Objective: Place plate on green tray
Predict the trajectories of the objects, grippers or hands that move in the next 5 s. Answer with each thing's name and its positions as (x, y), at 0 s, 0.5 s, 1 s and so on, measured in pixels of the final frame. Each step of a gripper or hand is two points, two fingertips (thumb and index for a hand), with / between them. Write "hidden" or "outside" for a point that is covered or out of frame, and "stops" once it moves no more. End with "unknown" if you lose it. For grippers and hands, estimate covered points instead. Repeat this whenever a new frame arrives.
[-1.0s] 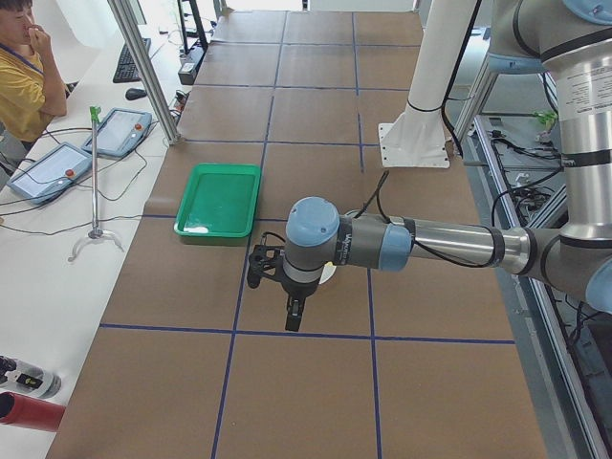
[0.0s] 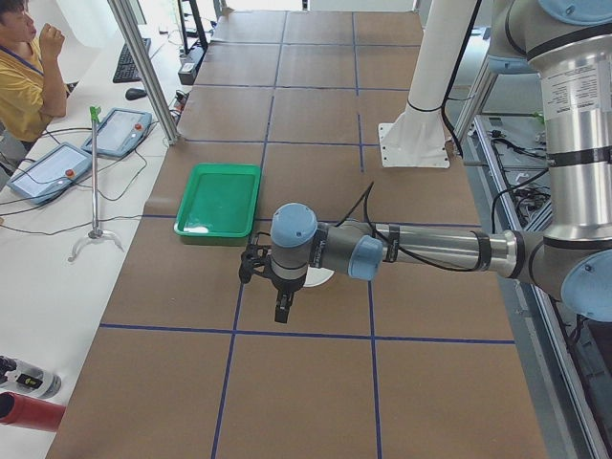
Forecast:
white plate: (311, 263) (311, 263) (311, 263) (311, 262) (311, 260) (298, 235) (284, 204) (262, 194) (239, 187) (229, 186) (223, 187)
black robot gripper: (280, 322)/(282, 317) (293, 313)/(294, 306) (305, 304)/(306, 296) (312, 298)/(312, 290) (313, 295)/(313, 289) (294, 264)/(295, 259) (271, 228)/(273, 223) (258, 216)/(259, 212) (245, 207)/(246, 203) (235, 206)/(236, 202) (227, 206)/(228, 202)
person's hand: (43, 28)/(50, 27) (46, 34)/(53, 34) (49, 40)/(56, 41) (50, 42)/(57, 44) (48, 39)/(56, 41) (38, 34)/(44, 33) (27, 28)/(29, 24) (32, 29)/(36, 25) (40, 30)/(45, 28) stops

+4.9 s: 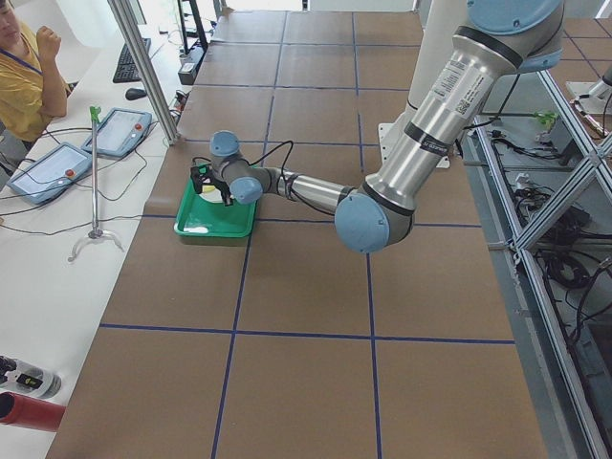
black robot gripper: (228, 206)/(229, 202) (225, 208)/(226, 204) (221, 217)/(222, 211) (204, 250)/(207, 245) (192, 290)/(200, 287) (211, 306)/(221, 303) (228, 319)/(238, 316) (228, 316)/(238, 313) (228, 314)/(237, 311) (229, 309)/(239, 306) (230, 305)/(240, 303)
person's hand: (39, 31)/(46, 29) (40, 31)/(46, 29) (41, 31)/(47, 29) (45, 34)/(52, 33) (51, 40)/(58, 41) (58, 48)/(64, 51) (63, 55)/(68, 61) stops

